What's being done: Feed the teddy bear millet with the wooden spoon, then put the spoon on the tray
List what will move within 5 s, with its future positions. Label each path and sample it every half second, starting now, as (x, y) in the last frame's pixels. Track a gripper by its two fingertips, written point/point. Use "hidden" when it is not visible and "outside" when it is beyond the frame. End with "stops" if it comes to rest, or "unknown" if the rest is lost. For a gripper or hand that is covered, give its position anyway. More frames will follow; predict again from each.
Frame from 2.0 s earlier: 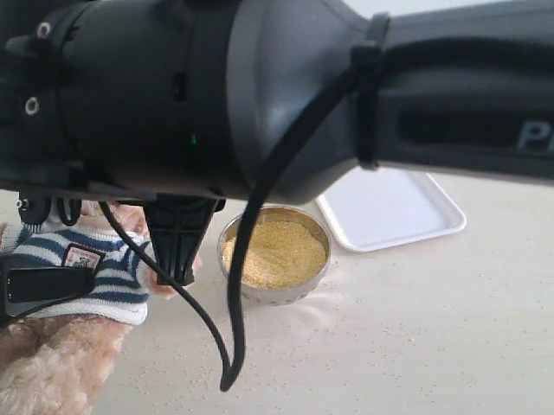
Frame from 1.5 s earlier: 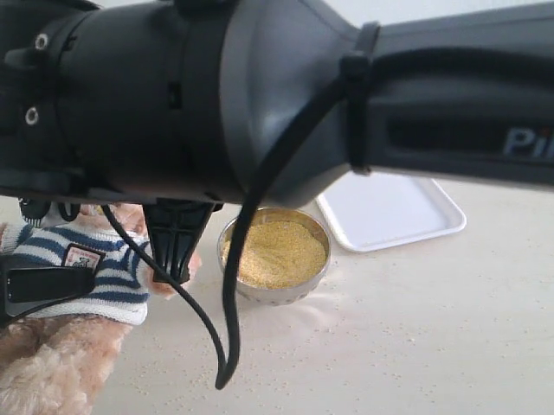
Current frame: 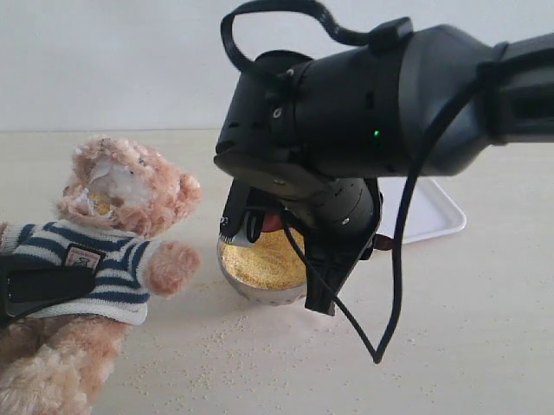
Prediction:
dark wooden spoon: (312, 229) (315, 232) (319, 234) (313, 260) (316, 258) (315, 262) (318, 250) (317, 255) (315, 266) (308, 268) (299, 260)
robot's right gripper: (362, 252)/(366, 234) (365, 245)/(367, 228) (365, 249)/(367, 232) (360, 280)/(361, 263) (361, 284)/(363, 267) (358, 289)/(362, 272) (363, 268)/(366, 251) (365, 270)/(367, 253) (359, 295)/(361, 277) (348, 300)/(352, 284) (350, 289)/(359, 275)

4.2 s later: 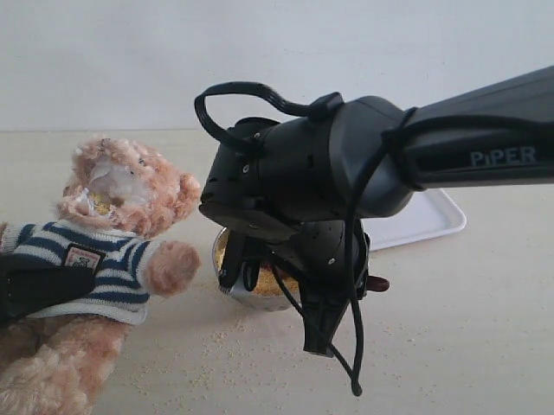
dark wooden spoon: (313, 271) (305, 266) (295, 255) (285, 243) (264, 231) (226, 219) (188, 208) (161, 211) (166, 212) (179, 209) (174, 217)
robot's right gripper: (359, 297)/(361, 280) (347, 297)/(353, 281) (337, 301)/(347, 288) (322, 293)/(334, 284) (313, 285)/(327, 278) (282, 301)/(295, 290) (226, 293)/(240, 280) (212, 265)/(226, 252) (210, 267)/(222, 252) (236, 235)/(243, 218) (224, 238)/(229, 220)

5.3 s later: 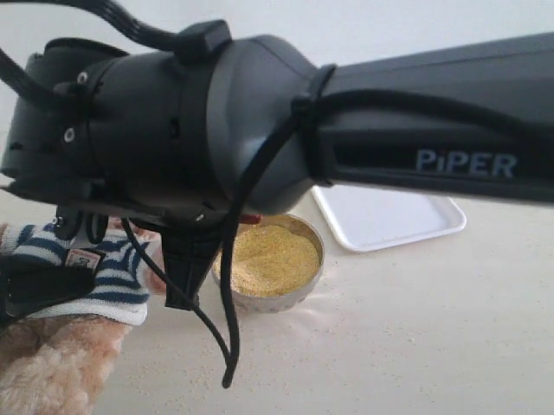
dark wooden spoon: (173, 217) hidden hidden (185, 201) (293, 228) (319, 239) (332, 244) (329, 226) (308, 226) (334, 246) (326, 255)
robot's right gripper: (232, 227)/(235, 209) (250, 230)/(252, 213) (242, 216)/(244, 198) (241, 207)/(245, 189) (341, 270)/(349, 252) (364, 289)/(373, 273) (379, 287)/(387, 272) (375, 256)/(379, 241) (360, 246)/(361, 230) (382, 260)/(383, 244) (380, 255)/(380, 239)

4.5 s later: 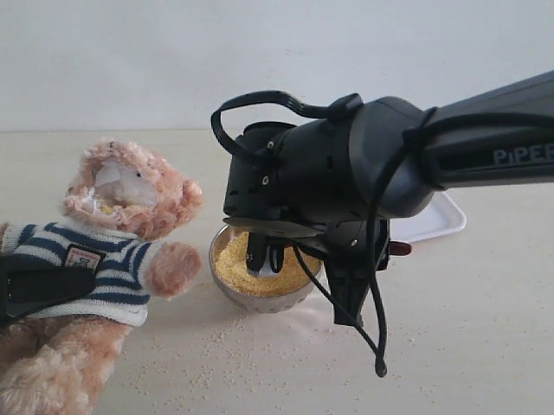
dark wooden spoon: (334, 246) (326, 255) (318, 264) (319, 268) (321, 272) (300, 257) (287, 236) (268, 232) (238, 228) (196, 224) (171, 217)
robot's right gripper: (382, 260)/(383, 244) (380, 255)/(380, 239) (368, 273)/(366, 258) (356, 298)/(356, 282) (369, 303)/(371, 287) (346, 294)/(351, 279) (326, 292)/(336, 281) (284, 283)/(297, 276) (293, 305)/(306, 297) (231, 294)/(245, 282) (213, 274)/(225, 260)

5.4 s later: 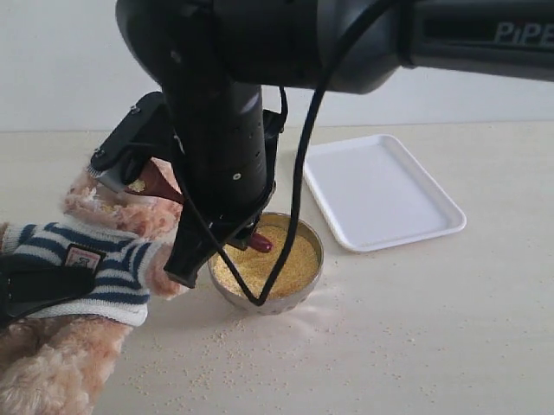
dark wooden spoon: (186, 206) (163, 217) (145, 227) hidden hidden hidden (366, 158) (364, 169) (362, 180) (358, 189) (356, 193)
robot's right gripper: (237, 249)/(245, 234) (232, 225)/(237, 209) (222, 215)/(226, 199) (242, 217)/(247, 200) (384, 159)/(397, 146) (411, 210)/(424, 206) (374, 209)/(385, 205) (378, 225)/(388, 222) (374, 221)/(384, 218) (363, 220)/(394, 209) (388, 182)/(395, 180)

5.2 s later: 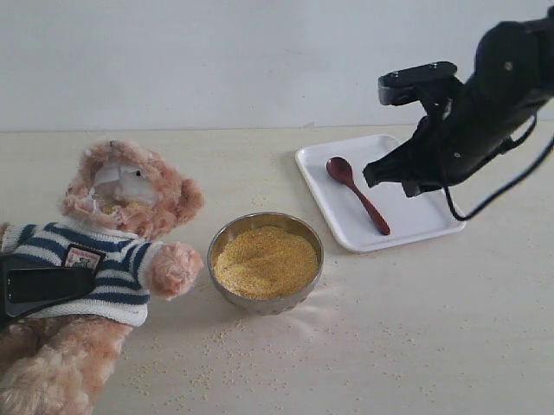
teddy bear in striped sweater: (90, 275) (90, 275) (90, 275) (90, 275) (90, 275) (90, 275) (90, 275) (90, 274) (88, 270) (86, 266) (85, 264)
robot's left gripper: (130, 280)/(138, 267) (130, 280)/(138, 267) (130, 280)/(138, 267) (130, 280)/(138, 267) (130, 280)/(138, 267) (130, 280)/(138, 267) (130, 280)/(138, 267) (130, 280)/(138, 267) (130, 279)/(138, 265) (127, 264)/(135, 248) (112, 275)/(126, 261)
robot's right gripper: (408, 194)/(410, 194) (505, 331)/(507, 331) (547, 327)/(549, 327) outside outside outside stops

